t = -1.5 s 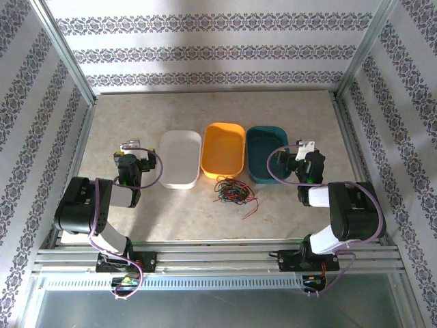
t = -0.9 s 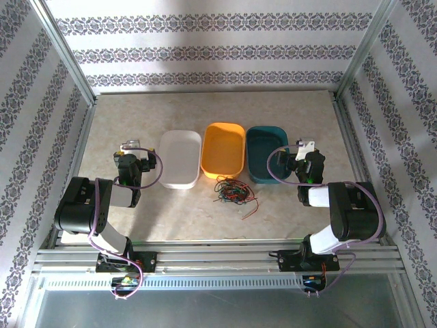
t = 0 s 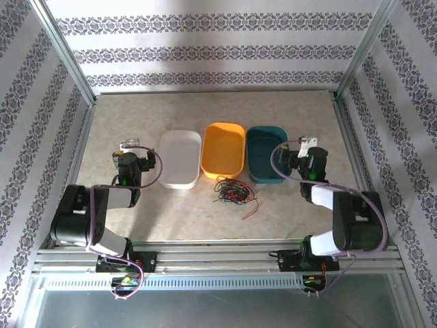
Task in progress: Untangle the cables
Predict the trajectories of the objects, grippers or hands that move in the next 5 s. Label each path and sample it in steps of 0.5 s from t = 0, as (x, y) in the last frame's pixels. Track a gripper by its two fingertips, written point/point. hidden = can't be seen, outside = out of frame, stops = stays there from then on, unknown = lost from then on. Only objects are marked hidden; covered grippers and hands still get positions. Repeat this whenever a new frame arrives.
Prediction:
black cable: (232, 189) (232, 189) (232, 189) (233, 189) (235, 185) (240, 178) (248, 168) (263, 154) (265, 147) (259, 145) (262, 143)
black cable: (233, 191) (233, 191) (233, 191) (233, 190) (235, 189) (238, 187) (242, 188) (249, 191) stops
black cable: (232, 191) (232, 191) (232, 191) (232, 191) (234, 190) (237, 189) (241, 191) (247, 195) stops
black cable: (234, 193) (234, 193) (234, 193) (234, 193) (235, 192) (238, 191) (243, 193) (249, 199) (252, 201) stops
red cable: (240, 195) (240, 195) (240, 195) (240, 194) (242, 191) (245, 185) (249, 188) (254, 193) stops
red and green cable bundle: (236, 195) (236, 195) (236, 195) (237, 194) (238, 192) (241, 189) (246, 191) (253, 199) (256, 202) stops
robot's left gripper: (123, 151)/(147, 149) (154, 133)/(178, 134) (202, 157)/(222, 167) (196, 160)/(217, 170) (213, 172)/(229, 185) (220, 176)/(234, 189) (229, 182)/(232, 185) (227, 185)/(227, 185) (215, 179)/(230, 194) (243, 173)/(254, 191) (247, 182)/(248, 183)
robot's right gripper: (284, 147)/(307, 147) (245, 152)/(265, 145) (233, 184)/(248, 177) (229, 185)/(230, 184) (236, 173)/(236, 173) (242, 162)/(242, 162) (251, 149)/(251, 149) (278, 123)/(278, 123) (283, 105)/(283, 105) (266, 113)/(266, 113) (278, 110)/(278, 110)

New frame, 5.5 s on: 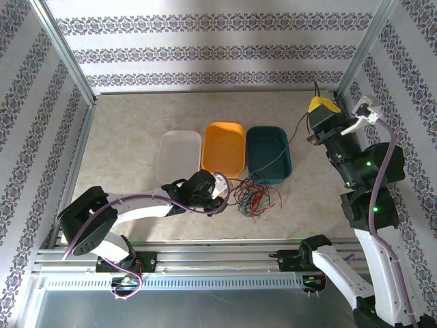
black cable: (288, 140) (285, 116) (237, 116) (200, 129) (187, 143) (186, 154) stops
black cable: (251, 192) (251, 192) (251, 192) (251, 192) (251, 192) (251, 192) (251, 192) (251, 192) (251, 192) (251, 192) (246, 172)
robot's left gripper: (221, 197)/(226, 203) (215, 203)/(217, 205) (177, 150)/(198, 151) (116, 161)/(141, 147) (119, 161)/(146, 150) (125, 157)/(152, 148) (147, 150)/(174, 146) (215, 163)/(235, 177) (232, 174)/(248, 188) (238, 181)/(247, 189) (242, 184)/(242, 184)
robot's right gripper: (314, 98)/(314, 98) (304, 75)/(304, 75) (246, 73)/(246, 73) (200, 81)/(200, 81) (175, 127)/(175, 127) (180, 143)/(187, 144) (200, 124)/(211, 123) (258, 170)/(268, 170) (271, 193)/(275, 194) (274, 191)/(277, 192) (271, 189)/(280, 191)

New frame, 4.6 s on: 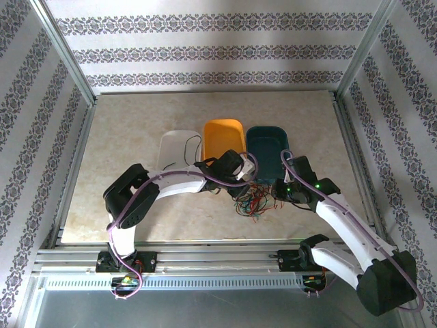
black cable: (251, 192) (245, 167) (240, 143) (219, 120) (186, 123) (178, 150) (180, 159) stops
black cable: (249, 196) (247, 196) (246, 196) (246, 195) (246, 195) (246, 195) (246, 195) (246, 195) (245, 192) (242, 173) (241, 159)
robot's left gripper: (239, 183)/(246, 188) (244, 179)/(244, 179) (245, 150)/(245, 150) (215, 104)/(215, 104) (163, 114)/(163, 114) (170, 154)/(170, 154) (167, 140)/(185, 138) (221, 161)/(236, 168) (215, 163)/(231, 170) (220, 160)/(236, 170) (229, 157)/(242, 168)
robot's right gripper: (274, 191)/(278, 192) (267, 187)/(278, 190) (254, 191)/(267, 192) (256, 189)/(270, 191) (261, 178)/(275, 179) (258, 179)/(272, 180) (257, 182)/(271, 182) (257, 188)/(266, 188) (253, 185)/(255, 185) (247, 164)/(247, 164) (243, 146)/(243, 146)

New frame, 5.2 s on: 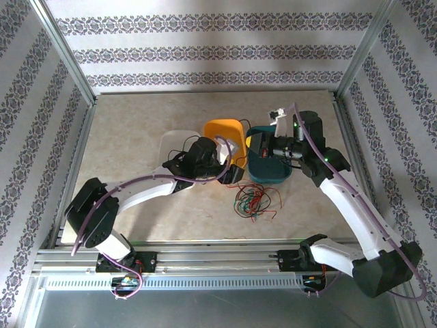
black cable: (241, 155) (247, 152) (217, 131) (180, 130) (176, 146) (178, 155) stops
black cable: (252, 204) (252, 204) (252, 204) (252, 204) (252, 204) (252, 204) (252, 204) (253, 199) (254, 193) (253, 185) (246, 173)
robot's left gripper: (233, 162)/(243, 170) (236, 166)/(237, 166) (216, 121)/(216, 121) (171, 135)/(172, 135) (165, 148)/(165, 148) (168, 159)/(171, 158) (170, 144)/(189, 146) (223, 165)/(236, 177) (228, 168)/(241, 180) (236, 160)/(248, 174) (246, 162)/(255, 174)
robot's right gripper: (247, 141)/(247, 141) (260, 142)/(263, 143) (271, 148)/(282, 154) (270, 151)/(281, 156) (268, 153)/(280, 157) (261, 160)/(273, 164) (258, 169)/(270, 172) (261, 193)/(274, 195) (268, 201)/(268, 201) (260, 164)/(260, 164) (252, 155)/(252, 155)

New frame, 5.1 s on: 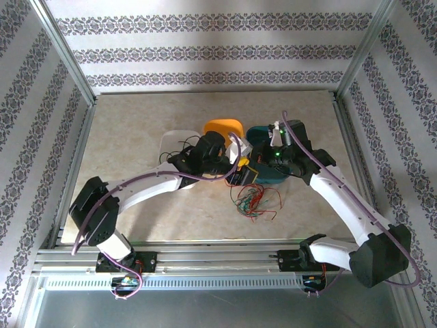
black cable: (244, 172) (245, 167) (235, 151) (191, 136) (182, 139) (182, 147) (183, 152) stops
red cable: (253, 194) (253, 194) (253, 194) (253, 194) (253, 194) (253, 194) (253, 194) (253, 194) (253, 194) (255, 194) (265, 193)
red and green cable bundle: (254, 203) (254, 203) (254, 203) (254, 203) (254, 203) (254, 203) (254, 203) (254, 203) (254, 203) (255, 203) (263, 202)
robot's left gripper: (248, 163)/(257, 174) (249, 165)/(249, 165) (231, 141)/(232, 141) (193, 118)/(193, 119) (179, 129)/(179, 129) (189, 155)/(189, 155) (178, 141)/(194, 143) (224, 165)/(237, 178) (220, 170)/(234, 180) (217, 169)/(231, 179) (222, 171)/(236, 181)
robot's right gripper: (251, 154)/(251, 154) (254, 150)/(255, 150) (281, 145)/(291, 152) (277, 147)/(287, 154) (273, 150)/(283, 156) (272, 151)/(283, 157) (272, 152)/(283, 158) (263, 181)/(274, 184) (246, 190)/(256, 190) (254, 190)/(254, 190) (275, 156)/(275, 156)

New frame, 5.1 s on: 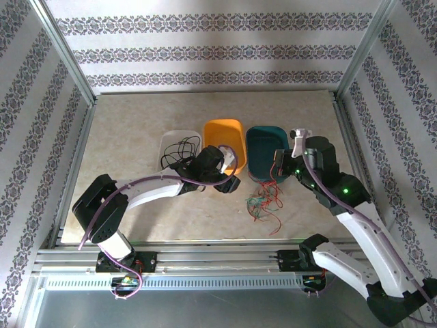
red cable: (267, 193) (266, 182) (251, 184) (246, 188) (245, 190) (246, 190) (245, 189) (242, 182) (240, 171) (234, 148) (237, 128)
red and green cable bundle: (264, 202) (268, 188) (254, 187) (247, 192) (247, 195) (248, 195) (246, 195) (241, 194) (238, 196) (234, 194) (227, 189)
robot's left gripper: (223, 171)/(236, 181) (226, 174)/(239, 185) (229, 169)/(240, 182) (229, 172)/(239, 184) (227, 176)/(236, 188) (222, 172)/(232, 184) (225, 177)/(226, 178) (232, 165)/(232, 165) (233, 161)/(233, 162) (226, 132)/(226, 132) (224, 111)/(224, 112)
robot's right gripper: (277, 152)/(277, 152) (275, 139)/(275, 139) (259, 140)/(259, 140) (250, 178)/(250, 178) (256, 188)/(267, 189) (266, 178)/(277, 179) (267, 176)/(278, 178) (249, 189)/(260, 188) (240, 182)/(250, 180) (244, 189)/(254, 188) (245, 183)/(255, 181)

